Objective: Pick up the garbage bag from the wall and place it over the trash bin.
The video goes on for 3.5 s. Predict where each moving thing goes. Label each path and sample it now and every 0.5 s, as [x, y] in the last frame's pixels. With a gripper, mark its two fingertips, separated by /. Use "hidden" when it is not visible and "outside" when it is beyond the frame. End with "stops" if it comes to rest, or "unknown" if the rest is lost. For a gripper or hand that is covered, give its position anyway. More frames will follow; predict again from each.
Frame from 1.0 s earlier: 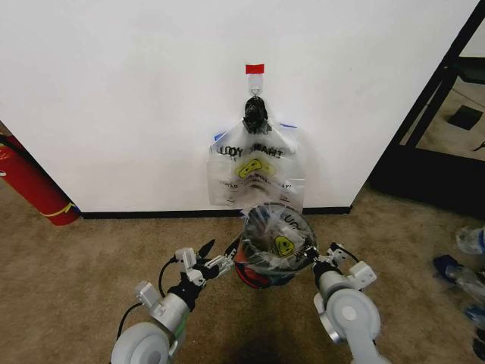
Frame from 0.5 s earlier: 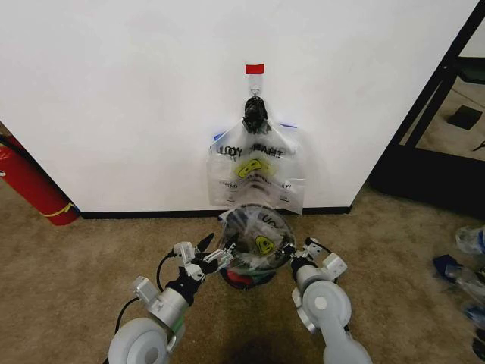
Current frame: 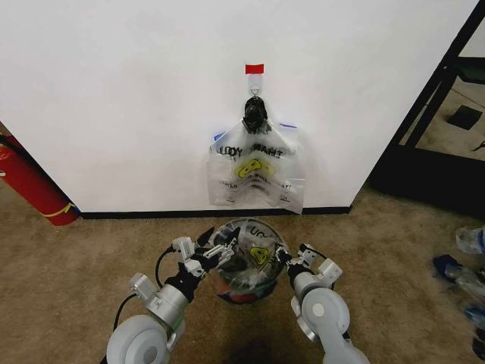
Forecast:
robot's left gripper: [215, 230]/[238, 230] [215, 228]/[239, 228] [227, 244]/[254, 252] [247, 252]/[273, 271] [244, 255]/[269, 273] [245, 253]/[270, 272] [211, 221]/[241, 231] [147, 218]/[181, 219]
robot's right gripper: [282, 250]/[277, 244] [286, 258]/[271, 244] [292, 261]/[274, 245] [292, 259]/[275, 244] [294, 259]/[276, 244] [294, 257]/[277, 242] [334, 226]/[307, 216] [382, 236]/[342, 231]

